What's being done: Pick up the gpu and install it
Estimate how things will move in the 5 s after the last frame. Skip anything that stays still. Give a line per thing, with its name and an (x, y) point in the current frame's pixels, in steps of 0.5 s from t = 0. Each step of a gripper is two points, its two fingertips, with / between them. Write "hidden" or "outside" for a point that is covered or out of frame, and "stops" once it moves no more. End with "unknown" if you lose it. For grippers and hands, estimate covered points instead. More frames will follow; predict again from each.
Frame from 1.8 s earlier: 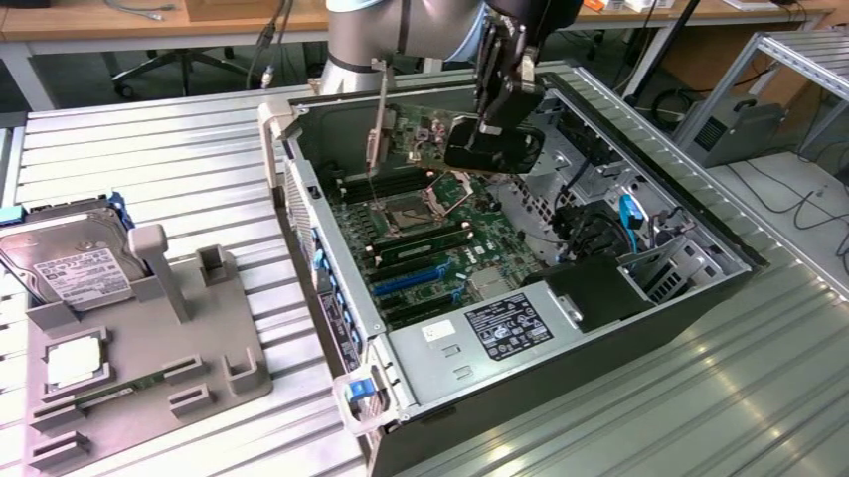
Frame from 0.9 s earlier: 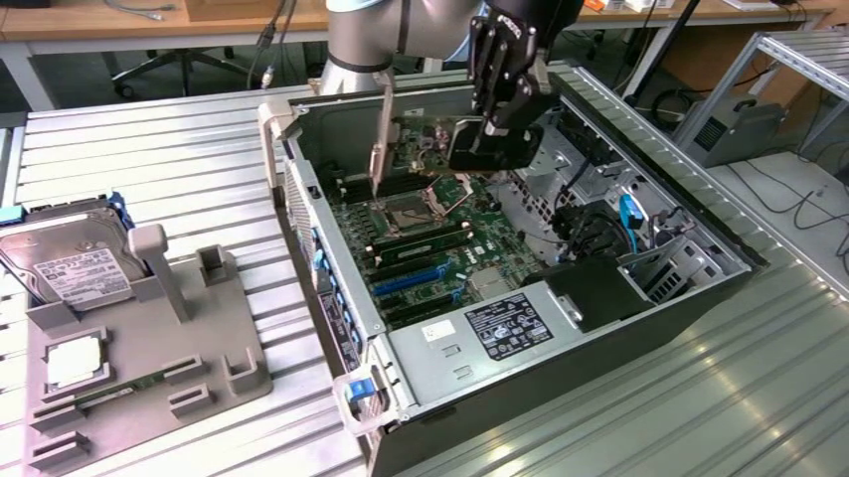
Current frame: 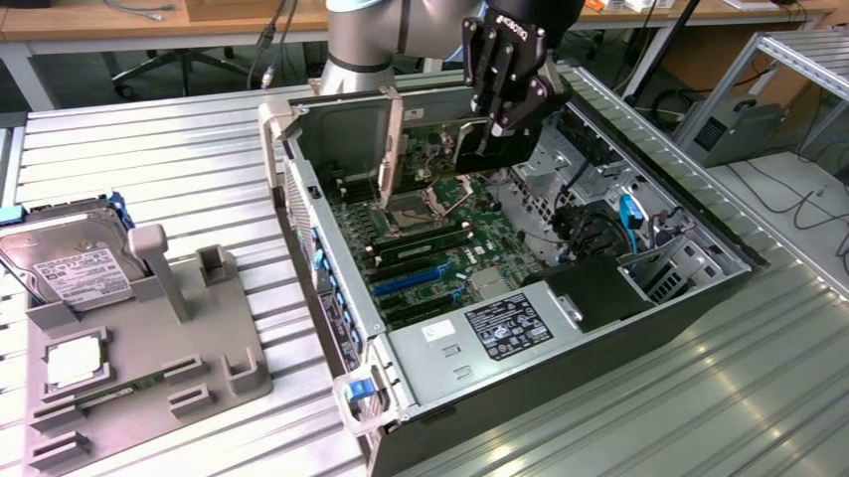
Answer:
green graphics card with black heatsink: (459, 150) (460, 151) (461, 152) (462, 154) (461, 157) (458, 160) (454, 163) (451, 167) (448, 172) (446, 177) (443, 181)
gripper: (479, 137)/(488, 148) (480, 137)/(490, 148) (481, 137)/(490, 148) (482, 139)/(492, 150) (483, 142)/(493, 153) (477, 147)/(487, 158) (473, 149)/(483, 160) (469, 150)/(478, 160) (469, 155)/(478, 166) (468, 159)/(477, 170) (463, 166)/(471, 177)

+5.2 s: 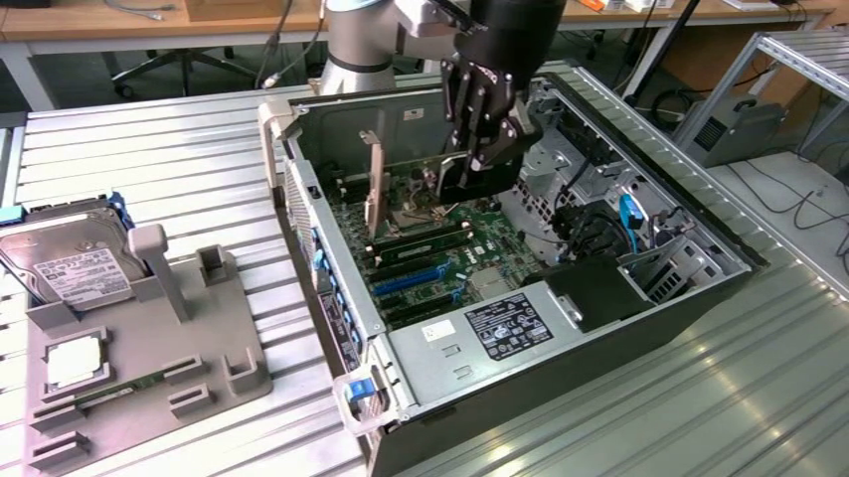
green graphics card with black heatsink: (442, 183) (437, 192) (433, 200) (431, 204) (430, 206) (430, 207) (429, 208) (428, 213) (426, 218) (425, 223) (423, 228)
gripper: (462, 169)/(470, 181) (459, 177)/(467, 188) (457, 185)/(465, 196) (454, 188)/(462, 199) (453, 189)/(460, 200) (452, 189)/(460, 201) (451, 189)/(459, 201) (450, 194)/(458, 205) (447, 201)/(455, 212) (444, 205)/(452, 216) (441, 211)/(449, 222)

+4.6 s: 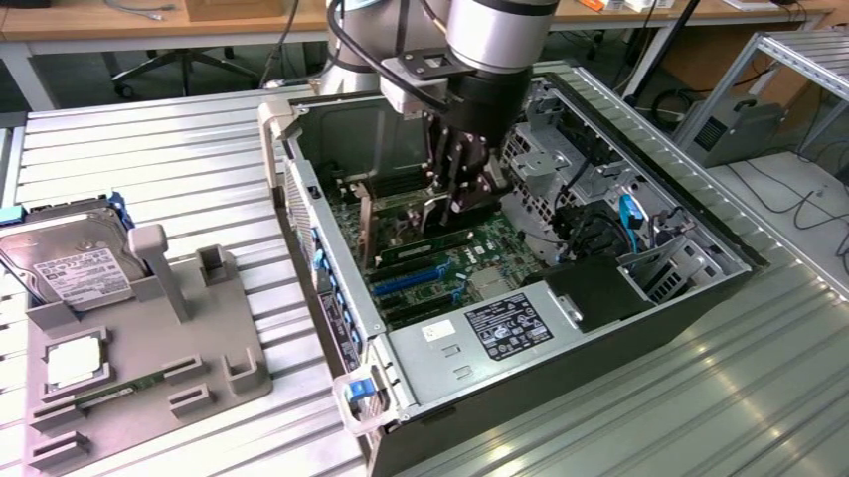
green graphics card with black heatsink: (424, 224) (423, 229) (421, 234) (420, 239) (418, 244) (417, 246) (415, 249) (414, 252) (413, 254) stops
gripper: (443, 206)/(451, 217) (441, 212)/(449, 223) (439, 218)/(446, 229) (437, 224)/(445, 235) (435, 228)/(442, 239) (433, 230)/(440, 241) (432, 235)/(439, 245) (429, 239)/(436, 250) stops

